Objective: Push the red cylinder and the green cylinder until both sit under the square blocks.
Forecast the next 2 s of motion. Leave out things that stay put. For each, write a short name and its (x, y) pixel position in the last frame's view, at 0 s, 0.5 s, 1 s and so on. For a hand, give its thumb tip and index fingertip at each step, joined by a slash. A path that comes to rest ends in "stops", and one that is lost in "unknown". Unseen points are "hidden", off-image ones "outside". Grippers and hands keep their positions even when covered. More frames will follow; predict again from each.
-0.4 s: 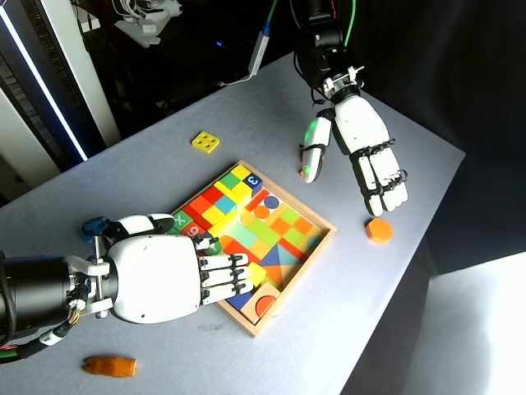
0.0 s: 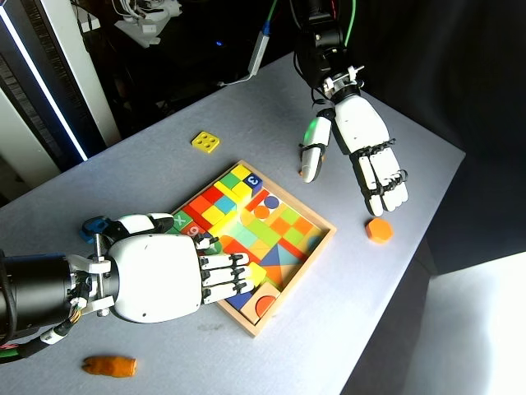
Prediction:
left white robot hand: (172, 221)/(217, 240) (178, 216)/(225, 234) (172, 206)/(252, 237) (121, 212)/(205, 273) (38, 197)/(66, 260)
right white robot hand: (308, 179)/(377, 213) (308, 179)/(377, 213) (304, 161)/(382, 191) (302, 91)/(409, 105) (293, 32)/(428, 32)

